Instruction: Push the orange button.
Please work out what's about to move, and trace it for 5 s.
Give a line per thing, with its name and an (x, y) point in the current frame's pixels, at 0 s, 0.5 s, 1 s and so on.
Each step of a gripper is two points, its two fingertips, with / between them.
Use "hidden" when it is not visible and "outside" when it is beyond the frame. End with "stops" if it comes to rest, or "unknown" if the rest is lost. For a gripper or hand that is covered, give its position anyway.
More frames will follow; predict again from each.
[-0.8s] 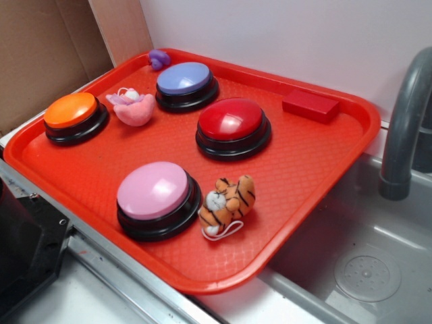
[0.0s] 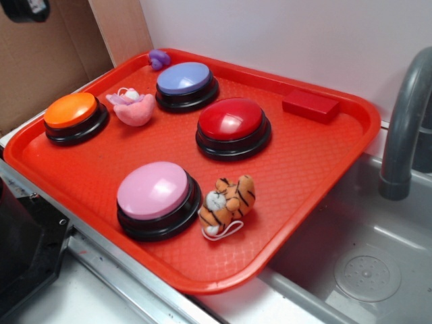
robot's right gripper: outside/(41, 22) outside/(51, 33) (2, 67)/(53, 51) outside/(48, 53) (3, 74)/(52, 56) (44, 91)/(89, 75) (49, 104)/(93, 87) (46, 113)/(90, 98) (56, 114)/(98, 96) (44, 101)/(91, 88) (39, 83)/(88, 72)

